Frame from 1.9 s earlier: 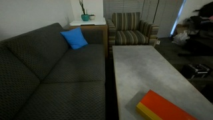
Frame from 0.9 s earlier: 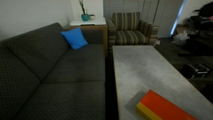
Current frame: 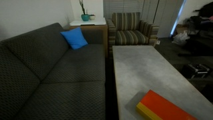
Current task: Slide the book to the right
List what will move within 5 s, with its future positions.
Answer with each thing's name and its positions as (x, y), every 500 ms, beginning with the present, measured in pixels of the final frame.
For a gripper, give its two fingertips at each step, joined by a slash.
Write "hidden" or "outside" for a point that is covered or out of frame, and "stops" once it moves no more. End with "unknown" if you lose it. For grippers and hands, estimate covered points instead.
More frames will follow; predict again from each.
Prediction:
gripper: outside outside/(209, 6) (203, 26)/(187, 28) (201, 26)/(186, 29) (189, 39)/(177, 43) (166, 58)/(157, 65) (156, 74)/(149, 83) (155, 74)/(148, 83) (154, 85)/(146, 95) (151, 95)/(143, 106) (148, 108)/outside

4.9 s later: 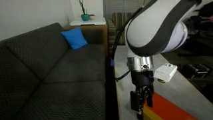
orange and yellow book: (166, 114) (166, 114) (166, 114) (166, 114) (166, 114) (166, 114) (166, 114) (167, 114) (169, 113) (173, 109) (176, 106)
gripper: (149, 105)/(141, 118) (148, 108)/outside (147, 118)/outside outside outside outside outside outside outside outside (179, 119)/(179, 119)

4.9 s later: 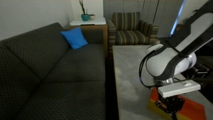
orange and yellow book: (176, 106) (176, 106) (177, 106) (177, 106) (177, 106) (177, 106) (178, 105) (181, 105) (184, 105) (186, 104) (189, 104)
gripper: (174, 119)/(174, 119) (193, 119)/(192, 119) outside (169, 119)/(169, 119) (147, 107)/(147, 107) (148, 116)/(148, 116) (157, 113)/(157, 113) (159, 104)/(159, 104) (165, 102)/(165, 102) (174, 103)/(173, 103) (177, 99)/(177, 99)

